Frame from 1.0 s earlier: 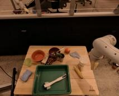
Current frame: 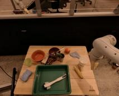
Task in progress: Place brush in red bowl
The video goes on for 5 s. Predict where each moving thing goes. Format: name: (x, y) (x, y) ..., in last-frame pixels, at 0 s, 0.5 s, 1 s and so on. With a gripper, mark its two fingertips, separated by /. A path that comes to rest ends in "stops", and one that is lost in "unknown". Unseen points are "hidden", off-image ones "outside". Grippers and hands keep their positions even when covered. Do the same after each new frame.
robot's right gripper: (93, 70)/(89, 56) (93, 70)/(89, 56) (93, 70)/(89, 56) (90, 70)/(89, 56) (88, 71)/(86, 58) (86, 72)/(85, 58) (84, 74)/(83, 59) (81, 77)/(79, 63) (79, 80)/(77, 65) (77, 83)/(74, 68) (72, 86)/(70, 70)

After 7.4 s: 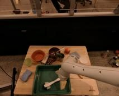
white dish brush: (54, 82) (54, 82) (54, 82) (54, 82) (54, 81) (53, 79) (52, 78) (51, 77) (51, 75) (50, 74) (49, 73)
robot's right gripper: (61, 89)/(56, 74) (60, 90)/(55, 76) (59, 91)/(54, 78) (58, 89)/(55, 80) (57, 85)/(57, 83) (57, 83)/(57, 82) (57, 81)/(57, 81) (57, 81)/(56, 80) (57, 78)/(57, 77) (56, 76)/(56, 75) (54, 74)/(54, 74)

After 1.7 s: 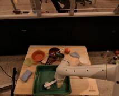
white dish brush: (54, 82) (54, 80) (53, 79) (52, 78) (51, 76) (50, 75) (50, 73) (49, 72) (48, 71) (47, 69) (46, 68)
robot's right gripper: (58, 87)/(55, 81) (57, 84)/(57, 84) (57, 82)/(57, 81) (57, 81)/(56, 80) (57, 80)/(56, 79) (57, 77)/(56, 76) (56, 75)/(56, 75) (54, 74)/(53, 73) (52, 72)/(51, 72) (51, 70)/(50, 70) (49, 68)/(48, 68)

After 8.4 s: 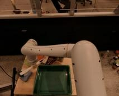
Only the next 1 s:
white dish brush: (31, 68) (38, 63) (40, 60)
robot's right gripper: (34, 69)/(32, 67) (41, 63)/(40, 63) (42, 61)/(42, 60)

